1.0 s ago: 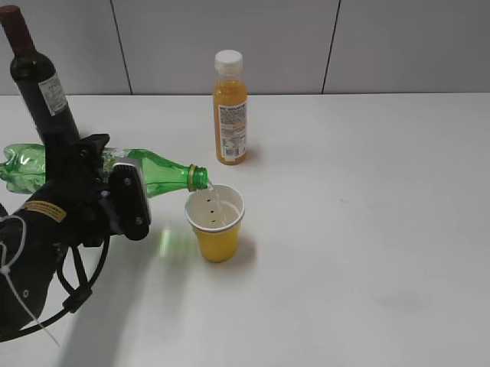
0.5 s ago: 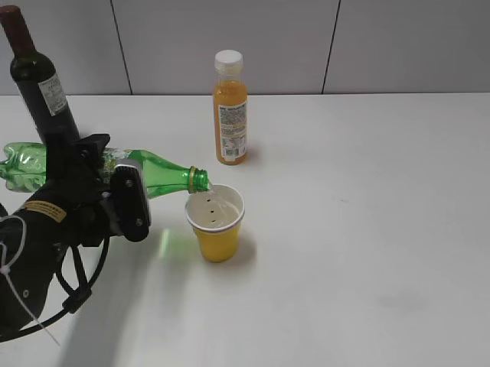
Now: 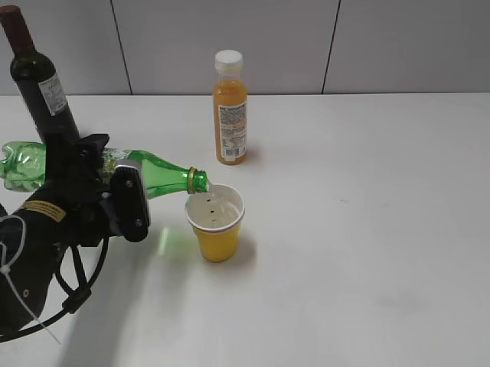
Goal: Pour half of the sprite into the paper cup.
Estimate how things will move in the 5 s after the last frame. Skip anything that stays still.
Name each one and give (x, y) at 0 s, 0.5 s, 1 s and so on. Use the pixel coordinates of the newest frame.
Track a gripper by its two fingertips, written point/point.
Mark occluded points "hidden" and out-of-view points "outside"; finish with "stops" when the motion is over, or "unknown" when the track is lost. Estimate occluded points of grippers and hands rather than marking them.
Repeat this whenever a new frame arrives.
green Sprite bottle: (98, 172) (98, 172) (100, 162) (101, 153) (98, 134) (94, 113) (102, 104) (109, 106) stops
robot's left gripper: (100, 141)/(108, 174) (100, 140)/(108, 174) (98, 141)/(113, 173) (92, 143)/(128, 160) (83, 133)/(118, 141) (89, 111)/(120, 117) (110, 96)/(139, 101) (113, 104)/(141, 108) (105, 103)/(145, 109) (74, 110)/(120, 117) (28, 96)/(80, 108)

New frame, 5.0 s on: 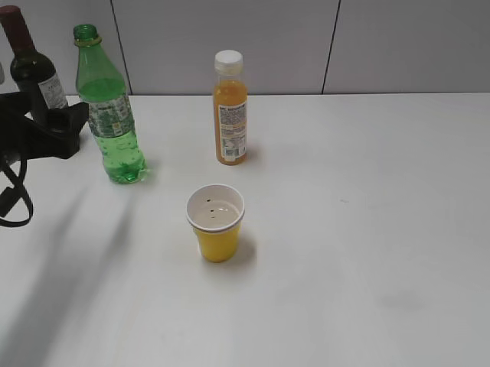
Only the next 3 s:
robot's left gripper: (28, 96)/(80, 108) outside/(30, 135) outside outside outside outside outside

